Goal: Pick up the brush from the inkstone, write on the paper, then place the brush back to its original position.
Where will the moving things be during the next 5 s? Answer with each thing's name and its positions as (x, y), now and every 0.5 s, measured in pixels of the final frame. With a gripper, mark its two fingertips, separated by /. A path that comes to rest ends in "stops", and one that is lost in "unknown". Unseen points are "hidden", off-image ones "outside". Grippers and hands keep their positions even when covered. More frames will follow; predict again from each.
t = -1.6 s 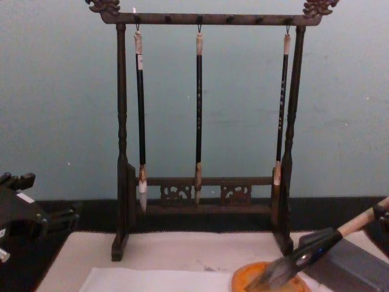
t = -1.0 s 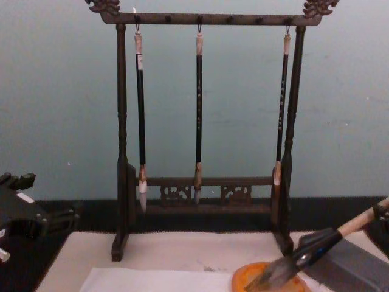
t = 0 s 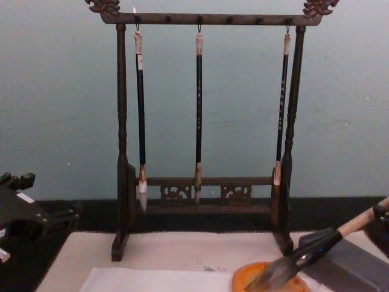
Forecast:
robot's right gripper: (377, 207)/outside (376, 207)/outside (376, 202)/outside (382, 189)/outside (378, 193)/outside (368, 190)/outside (362, 185)/outside (356, 184)/(381, 223) (352, 189)/(377, 228) (351, 189)/(376, 228) (355, 196)/(371, 221)

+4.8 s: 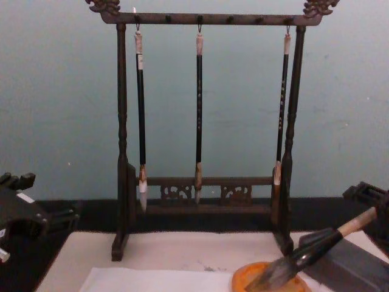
large calligraphy brush: (333, 236) (334, 236) (334, 236) (334, 230) (330, 203) (315, 172) (278, 167) (238, 183) (210, 201) (201, 215) (198, 220)
robot's right gripper: (353, 192)/(374, 225) (359, 201)/(369, 216) (363, 206)/(367, 213) (362, 201)/(367, 208) (358, 168)/(362, 175) (338, 121)/(343, 125) (289, 106)/(295, 108) (237, 109)/(243, 109) (203, 136)/(209, 134) (195, 148)/(201, 146) (192, 153)/(198, 151)

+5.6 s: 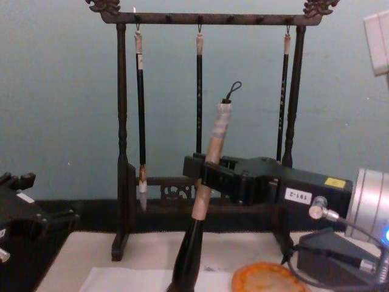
large calligraphy brush: (196, 226) (200, 229) (209, 226) (218, 227) (229, 226) (239, 226) (245, 216) (259, 184) (294, 147) (327, 158) (342, 184)
robot's right gripper: (190, 160)/(196, 157) (193, 165)/(199, 162) (202, 161)/(208, 158) (211, 164)/(217, 161) (221, 163)/(227, 160) (231, 164)/(237, 161) (238, 160)/(244, 156) (251, 124)/(257, 121) (304, 83)/(310, 84) (349, 106)/(354, 110) (366, 142)/(370, 148)

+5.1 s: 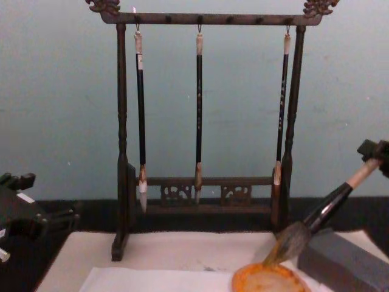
large calligraphy brush: (345, 189) (343, 201) (341, 212) (339, 218) (338, 223) (337, 225) (336, 228) (335, 231) (334, 234) stops
robot's right gripper: (367, 146)/(371, 152) (370, 166)/(373, 172) (366, 177)/(369, 183) (365, 183)/(368, 190) (363, 188)/(366, 194) (361, 189)/(365, 196) (361, 188)/(365, 196) (355, 179)/(367, 203) (353, 174)/(371, 209) (354, 175)/(372, 211) (376, 181)/outside

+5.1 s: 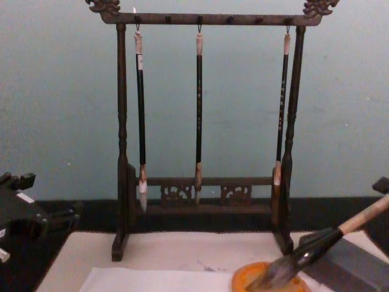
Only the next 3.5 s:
robot's right gripper: (381, 183)/outside (379, 178)/outside (344, 185)/(388, 182) (330, 203)/(376, 184) (329, 207)/(375, 184) stops

